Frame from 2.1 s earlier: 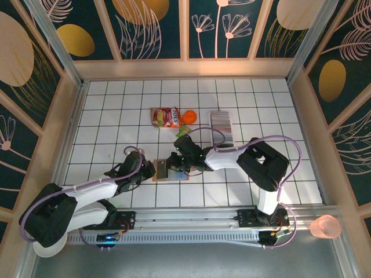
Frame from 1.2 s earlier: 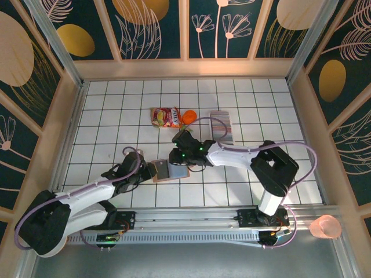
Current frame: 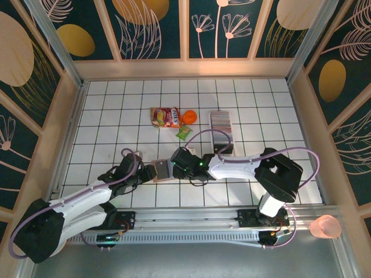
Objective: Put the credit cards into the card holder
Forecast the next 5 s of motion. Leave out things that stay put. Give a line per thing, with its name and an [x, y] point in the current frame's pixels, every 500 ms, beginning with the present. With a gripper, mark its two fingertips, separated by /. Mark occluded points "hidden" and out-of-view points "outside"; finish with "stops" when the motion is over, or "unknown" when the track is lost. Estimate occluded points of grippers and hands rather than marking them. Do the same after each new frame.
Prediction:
robot's left gripper: [148, 173]/[154, 171] [150, 174]/[154, 172] [150, 174]/[153, 172] [151, 173]/[153, 172] [153, 172]/[154, 171] [151, 172]/[152, 172] [144, 170]/[146, 169] [144, 169]/[149, 166] [149, 170]/[155, 167] [150, 170]/[158, 166] [150, 170]/[159, 166]
robot's right gripper: [177, 172]/[184, 172] [177, 173]/[185, 173] [173, 172]/[181, 173] [167, 171]/[175, 172] [163, 170]/[170, 170] [157, 168]/[164, 169] [144, 160]/[151, 161] [167, 124]/[173, 120] [209, 134]/[213, 117] [223, 146]/[222, 126] [221, 150]/[218, 132]

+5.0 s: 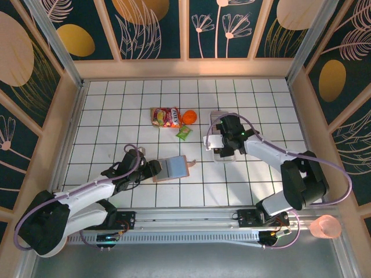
black credit card: [223, 149] hidden hidden hidden hidden hidden hidden hidden hidden [203, 135] [178, 162]
robot's left gripper: [150, 170]/[159, 166] [150, 170]/[159, 166] [150, 170]/[158, 167] [151, 169]/[158, 166] [151, 169]/[158, 166] [151, 169]/[157, 166] [151, 169]/[157, 166] [150, 169]/[157, 167] [149, 167]/[156, 165] [151, 162]/[153, 161] [151, 167]/[152, 167]
robot's right gripper: [221, 150]/[219, 131] [221, 152]/[218, 134] [221, 148]/[218, 134] [220, 146]/[219, 138] [220, 145]/[220, 140] [220, 144]/[220, 140] [221, 144]/[221, 142] [222, 143]/[222, 142] [213, 136]/[213, 136] [206, 130]/[206, 130] [180, 158]/[180, 158]

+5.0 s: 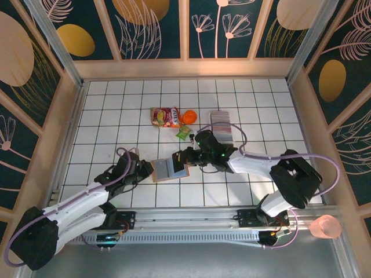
robot's right gripper: [180, 158]/[180, 158] [174, 159]/[174, 159] [173, 162]/[174, 162] [177, 156]/[177, 156] [217, 136]/[217, 136] [223, 145]/[223, 144] [223, 150]/[223, 150] [221, 149]/[221, 148] [223, 149]/[222, 143] [223, 147]/[222, 135] [223, 151]/[221, 135]

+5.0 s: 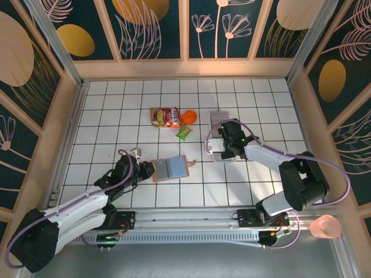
black credit card: hidden hidden hidden hidden hidden hidden hidden hidden [212, 123] [201, 139] [189, 151]
robot's right gripper: [223, 151]/[221, 134] [222, 148]/[221, 137] [223, 146]/[221, 138] [223, 145]/[222, 138] [223, 143]/[222, 138] [223, 141]/[223, 139] [224, 140]/[224, 140] [223, 142]/[223, 142] [217, 127]/[217, 127] [202, 143]/[202, 143] [196, 145]/[196, 145]

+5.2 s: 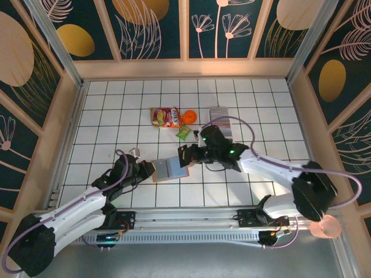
black credit card: [184, 156] [174, 167] [172, 167] [170, 167] [170, 166] [170, 166] [169, 167] stops
robot's right gripper: [184, 156]/[184, 156] [175, 167]/[175, 167] [172, 166]/[172, 166] [170, 167]/[170, 167] [170, 166]/[170, 166] [170, 166]/[170, 166] [169, 167]/[169, 167] [169, 168]/[169, 168] [168, 168]/[168, 168] [167, 168]/[168, 168] [167, 166]/[173, 167]

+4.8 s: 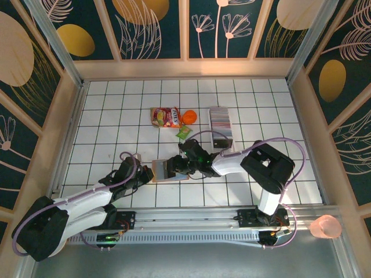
black credit card: [169, 169] [167, 169] [166, 170] [162, 171] stops
robot's right gripper: [167, 167]/[173, 168] [164, 167]/[170, 168] [166, 169]/[172, 169] [163, 170]/[169, 170] [164, 171]/[170, 170] [163, 172]/[168, 172] [166, 167]/[172, 167] [174, 175]/[181, 175] [172, 176]/[180, 175] [164, 174]/[172, 174] [154, 171]/[161, 171]

